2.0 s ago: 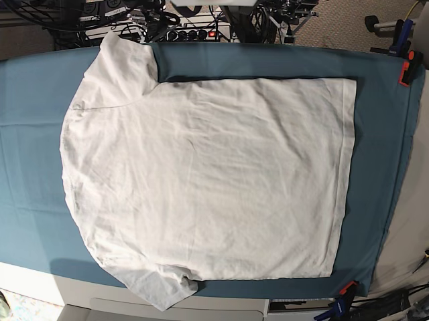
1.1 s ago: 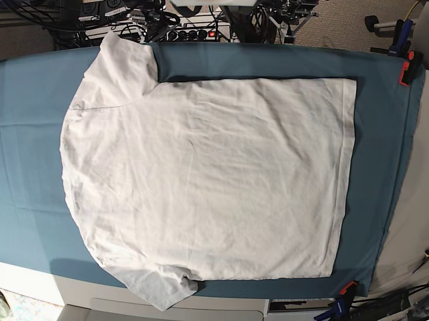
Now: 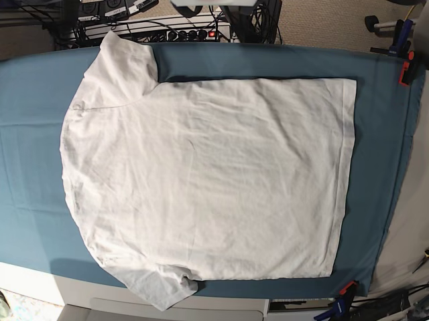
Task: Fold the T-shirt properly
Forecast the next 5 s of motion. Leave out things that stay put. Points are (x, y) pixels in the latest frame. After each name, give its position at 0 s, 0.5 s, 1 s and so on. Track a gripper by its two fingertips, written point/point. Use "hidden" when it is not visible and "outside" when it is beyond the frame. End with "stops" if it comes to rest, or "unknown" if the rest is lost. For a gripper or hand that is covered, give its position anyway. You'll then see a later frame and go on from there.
robot's left gripper: outside (325, 7)/(325, 7) (323, 39)/(323, 39) (323, 57)/(323, 57) (332, 82)/(332, 81) (336, 84)/(335, 84) (329, 88)/(328, 87) (326, 88)/(325, 88) (358, 107)/(341, 102) (350, 101)/(338, 101) (341, 97)/(339, 97)
robot's right gripper: outside (63, 10)/(63, 10) (59, 38)/(59, 38) (63, 69)/(63, 69) (90, 81)/(90, 81) (86, 73)/(84, 73) (97, 66)/(92, 61) (112, 67)/(108, 62) (125, 64)/(124, 63) stops

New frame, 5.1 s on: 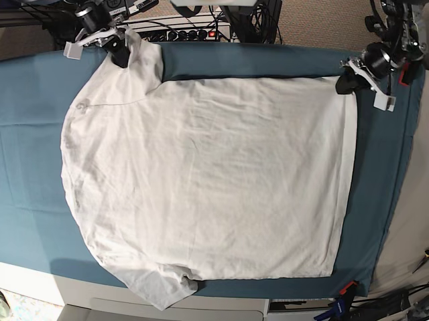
white T-shirt: (204, 173) (200, 154) (195, 136) (194, 129) (193, 131) (193, 143) (194, 156) (194, 160) (193, 162) stops
robot's left gripper: (344, 97)/(342, 97) (342, 76)/(340, 75) (331, 47)/(329, 46) (329, 35)/(326, 34) (330, 51)/(328, 50) (335, 76)/(333, 75) (341, 98)/(339, 97) (334, 103)/(331, 102) (322, 104)/(319, 103) (323, 120)/(320, 119) (323, 125)/(321, 124)
robot's right gripper: (129, 61)/(128, 61) (88, 44)/(87, 44) (87, 18)/(86, 18) outside (89, 23)/(88, 22) (82, 78)/(81, 78) (74, 117)/(72, 117) (88, 128)/(86, 128) (75, 135)/(73, 135) stops

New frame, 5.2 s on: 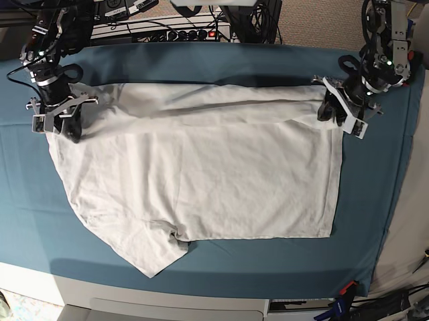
robot's left gripper: (327, 126)/(321, 123) (348, 134)/(333, 129) (364, 124)/(350, 120) (362, 101)/(348, 95) (358, 104)/(344, 97) (358, 104)/(344, 97) (358, 105)/(344, 98) (362, 100)/(349, 98) (387, 105)/(375, 107) (382, 92)/(374, 93) (356, 93)/(348, 94)
robot's right gripper: (77, 133)/(74, 133) (76, 137)/(63, 136) (26, 120)/(18, 114) (21, 84)/(14, 77) (33, 80)/(30, 72) (59, 91)/(55, 84) (58, 90)/(57, 89) stops

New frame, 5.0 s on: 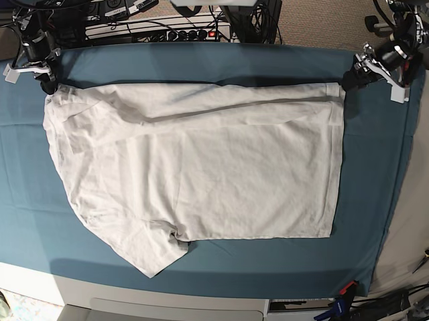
white T-shirt: (193, 165) (193, 165) (193, 165) (194, 164) (204, 150) (208, 142) (208, 137) stops
robot's left gripper: (356, 93)/(348, 94) (354, 99)/(346, 100) (335, 98)/(326, 99) (331, 101)/(329, 101) (357, 85)/(356, 85) (355, 70)/(354, 71) (358, 71)/(350, 72) (361, 72)/(351, 70) (386, 93)/(372, 89) outside/(419, 171) (398, 210)/(387, 208)
robot's right gripper: (57, 90)/(57, 90) (57, 90)/(57, 90) (57, 90)/(57, 90) (57, 90)/(57, 90) (57, 74)/(57, 74) (57, 61)/(57, 61) (62, 60)/(58, 57) (29, 62)/(25, 57) (5, 83)/outside outside (26, 191)/(16, 189)

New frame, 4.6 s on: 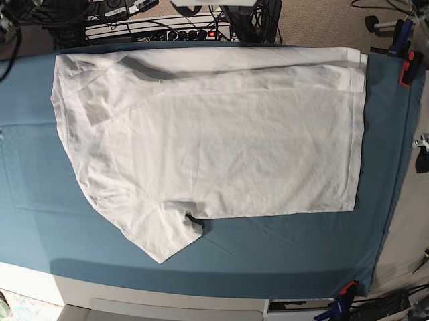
robot's left gripper: outside/(418, 177) (398, 220)/(387, 218) (380, 222)/(370, 225) (373, 203)/(365, 209) (362, 206)/(354, 212) (354, 205)/(347, 210) (346, 209)/(345, 209) stops
robot's right gripper: outside (29, 192)/(20, 190) (68, 200)/(58, 199) (79, 201)/(69, 201) (79, 201)/(69, 201) (79, 201)/(69, 201) (79, 205)/(69, 205) (75, 205)/(65, 204) (76, 193)/(64, 186) (92, 200)/(80, 192) (102, 202)/(91, 196)

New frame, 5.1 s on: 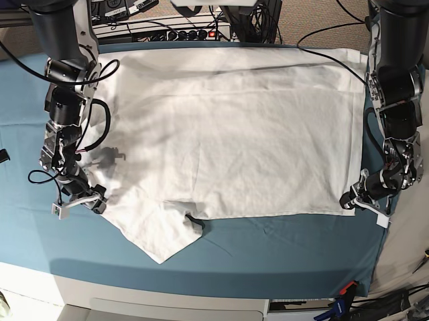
white T-shirt: (208, 136) (208, 137) (207, 133) (206, 122) (204, 111) (203, 106) (196, 104) stops
robot's left gripper: (347, 210)/(346, 211) (347, 211)/(346, 212) (352, 214)/(352, 214) (372, 177)/(372, 178) (372, 150)/(372, 150) (369, 141)/(369, 141) (374, 139)/(371, 141) (388, 159)/(385, 160) (394, 162)/(390, 163) stops
robot's right gripper: (105, 203)/(94, 196) (103, 199)/(102, 198) (94, 191)/(93, 190) (88, 169)/(86, 169) (69, 147)/(67, 147) (62, 134)/(60, 134) (57, 130)/(52, 130) (49, 145)/(39, 144) (43, 180)/(31, 176) (89, 186)/(81, 179) (117, 177)/(106, 174)

